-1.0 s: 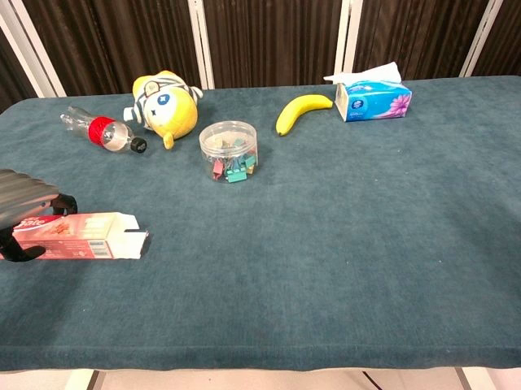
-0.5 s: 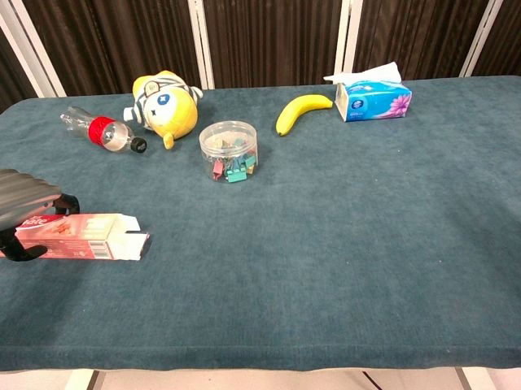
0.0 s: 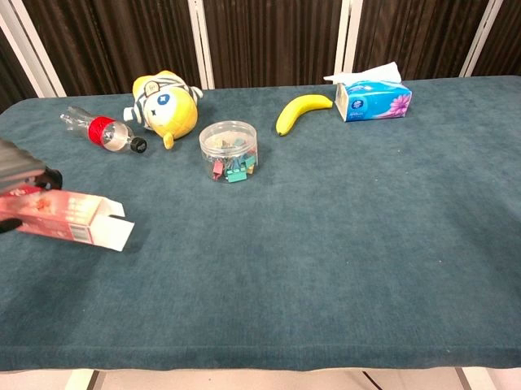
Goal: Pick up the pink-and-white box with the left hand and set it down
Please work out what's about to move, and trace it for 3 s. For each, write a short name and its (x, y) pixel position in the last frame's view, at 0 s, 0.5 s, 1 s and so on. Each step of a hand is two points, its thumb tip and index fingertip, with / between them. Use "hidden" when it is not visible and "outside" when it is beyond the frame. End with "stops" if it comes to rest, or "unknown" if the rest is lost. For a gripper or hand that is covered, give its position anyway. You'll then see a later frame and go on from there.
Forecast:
pink-and-white toothpaste box: (50, 214) (21, 165) (13, 157) (8, 136) (10, 116) (18, 237) (20, 251)
pink toothpaste tube: hidden hidden (96, 198) (91, 200) (85, 225) stops
left hand: (22, 222)/(55, 193) outside (0, 158)/(2, 128) outside outside (0, 250)/(10, 215) (0, 227)/(25, 184)

